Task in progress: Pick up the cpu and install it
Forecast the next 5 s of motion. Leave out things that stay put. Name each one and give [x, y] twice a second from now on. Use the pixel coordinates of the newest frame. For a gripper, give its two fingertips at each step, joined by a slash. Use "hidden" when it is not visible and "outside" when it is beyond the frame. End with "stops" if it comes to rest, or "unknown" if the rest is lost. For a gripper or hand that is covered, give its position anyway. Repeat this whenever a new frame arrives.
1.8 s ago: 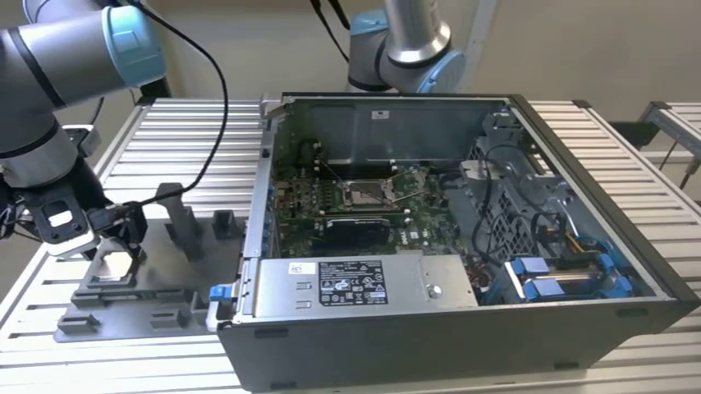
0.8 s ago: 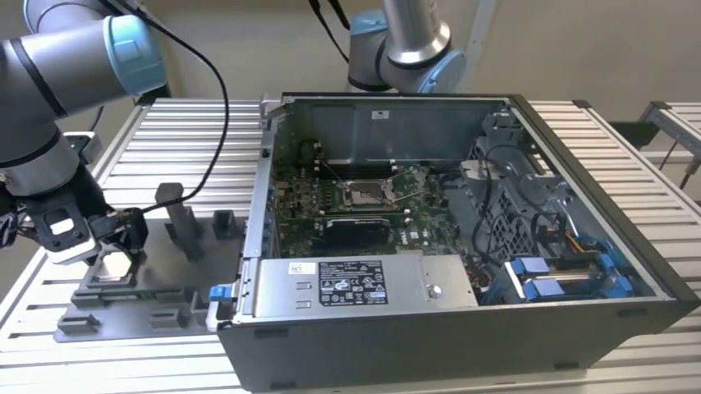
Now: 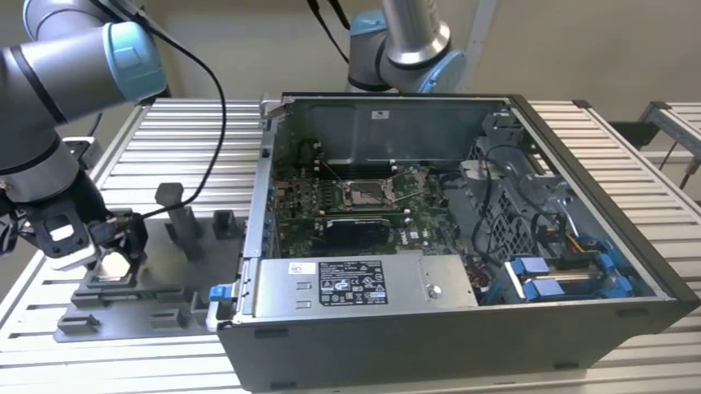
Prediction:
gripper: [140, 260]/[78, 262] [140, 261]/[78, 263] [140, 261]/[78, 263] [139, 261]/[77, 263] [139, 261]/[77, 263] [139, 261]/[77, 263] [112, 267]/[112, 267] [111, 266]/[111, 266] stops

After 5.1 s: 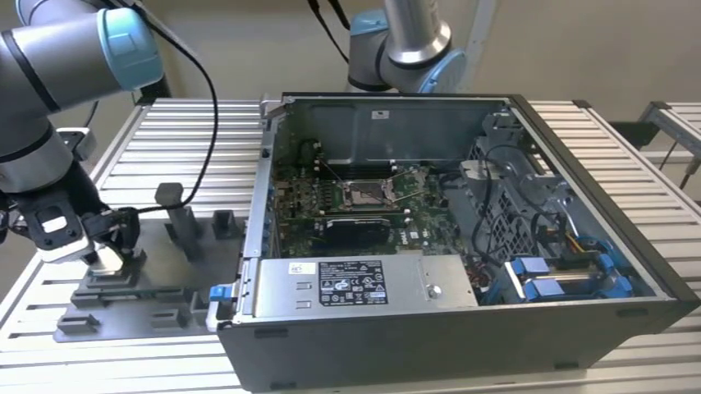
square silver CPU: [107, 260] [103, 255] [99, 249] [95, 243] [91, 238] [87, 231] [83, 225] [79, 220] [74, 214] [70, 206] [65, 198]
gripper: [108, 260]/[108, 260] [106, 256]/[106, 256] [101, 249]/[101, 249] [97, 242]/[97, 242] [93, 236]/[93, 236] [91, 231]/[91, 231] [86, 224]/[86, 224] [82, 217]/[82, 217] [80, 214]/[80, 214] [76, 208]/[76, 208] [70, 197]/[70, 197]

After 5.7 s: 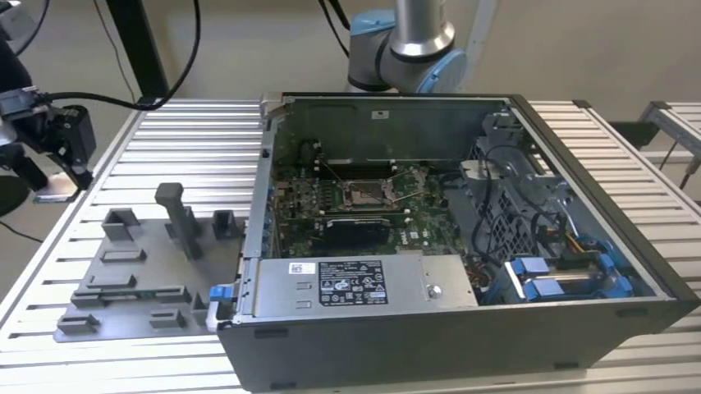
square silver CPU: [58, 187] [52, 179] [46, 171] [45, 167] [45, 164] [46, 162] [46, 159] [55, 157] [68, 156] [82, 156] [95, 156]
gripper: [64, 186]/[64, 186] [58, 176]/[58, 176] [53, 167]/[53, 167] [48, 158]/[48, 158] [48, 157]/[48, 157] [50, 155]/[50, 155] [52, 155]/[52, 155] [60, 155]/[60, 155] [75, 155]/[75, 155] [90, 154]/[90, 154] [102, 154]/[102, 154]

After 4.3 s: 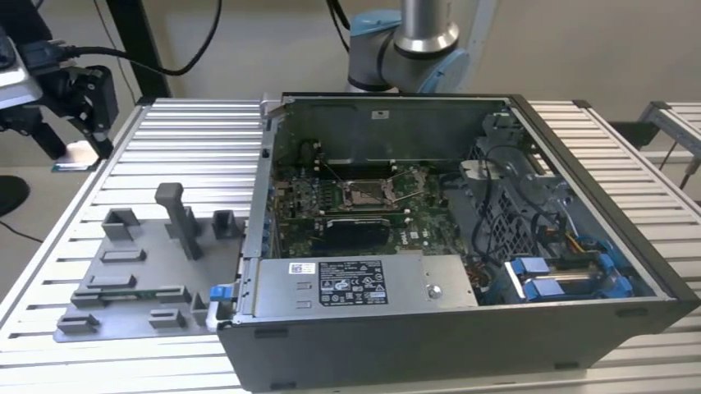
square silver CPU: [77, 156] [90, 156] [103, 156] [117, 155] [131, 155] [146, 155] [162, 155] [178, 154] [192, 154] [206, 154] [220, 153]
gripper: [84, 155]/[84, 155] [97, 154]/[97, 154] [111, 154]/[111, 154] [123, 154]/[123, 154] [136, 154]/[136, 154] [151, 154]/[151, 154] [167, 154]/[167, 154] [183, 154]/[183, 154] [197, 154]/[197, 154] [211, 154]/[211, 154] [225, 154]/[225, 154]

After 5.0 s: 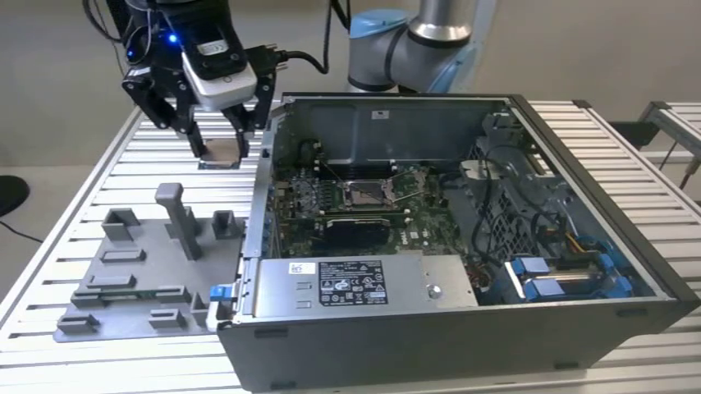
square silver CPU: [220, 153] [230, 153] [242, 153] [256, 152] [274, 152] [292, 152] [310, 152] [325, 152] [336, 152] [343, 152] [346, 152]
gripper: [225, 154]/[225, 154] [236, 153]/[236, 153] [249, 153]/[249, 153] [262, 153]/[262, 153] [278, 153]/[278, 153] [295, 153]/[295, 153] [312, 153]/[312, 153] [326, 153]/[326, 153] [337, 153]/[337, 153] [344, 154]/[344, 154] [345, 154]/[345, 154]

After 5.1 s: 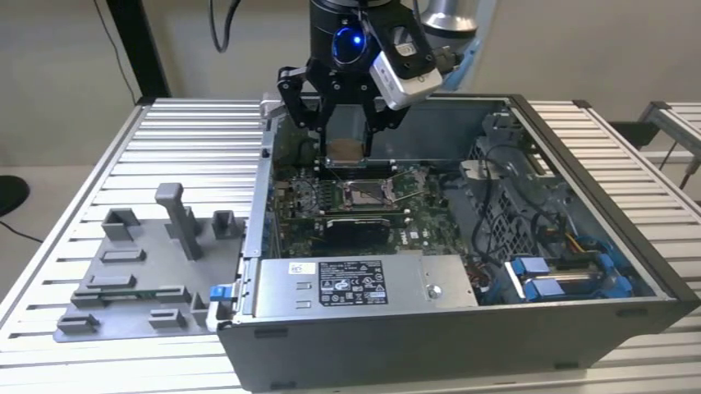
square silver CPU: [346, 152] [346, 150] [345, 147] [345, 145] [344, 140] [344, 135] [343, 130] [343, 125] [343, 120] [343, 115] [343, 112]
gripper: [345, 154]/[345, 154] [346, 154]/[346, 154] [345, 151]/[345, 151] [345, 146]/[345, 146] [345, 141]/[345, 141] [344, 136]/[344, 136] [343, 130]/[343, 130] [343, 125]/[343, 125] [343, 121]/[343, 121] [343, 116]/[343, 116] [344, 111]/[344, 111]

